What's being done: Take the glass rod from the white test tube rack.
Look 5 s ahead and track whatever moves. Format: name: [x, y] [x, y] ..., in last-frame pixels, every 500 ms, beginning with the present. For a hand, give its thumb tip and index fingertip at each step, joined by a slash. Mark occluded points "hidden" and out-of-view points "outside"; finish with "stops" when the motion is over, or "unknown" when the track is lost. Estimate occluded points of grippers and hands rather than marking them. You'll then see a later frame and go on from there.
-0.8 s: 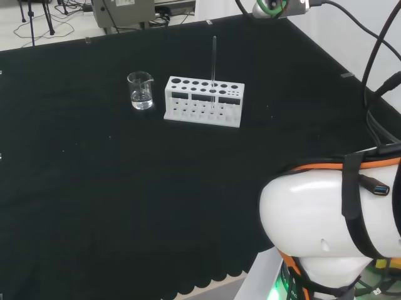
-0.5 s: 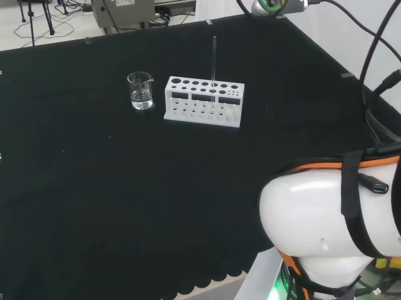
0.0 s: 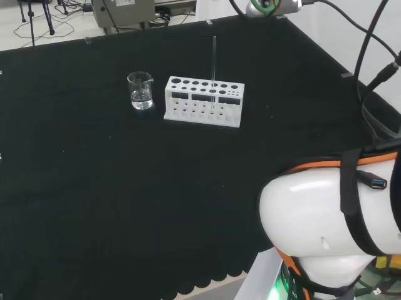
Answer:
white robot hand: outside outside outside outside outside outside [220, 5]/[212, 8] [217, 13]/[210, 16] [215, 20]/[207, 23] [214, 25]/[206, 29] [216, 31]/[209, 34]

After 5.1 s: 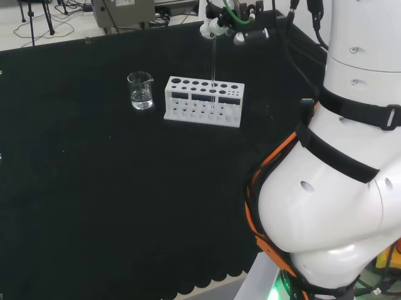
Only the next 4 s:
clear glass rod: [213, 75] [213, 75] [213, 75] [214, 74] [215, 72] [215, 66] [217, 50] [217, 36] [211, 33]
white robot hand: [216, 32]/[209, 36] [217, 36]/[210, 40] [217, 46]/[211, 49] [218, 46]/[212, 49] [218, 45]/[212, 48] [219, 39]/[212, 42] [218, 21]/[212, 23] [216, 6]/[209, 7] [209, 1]/[202, 2]

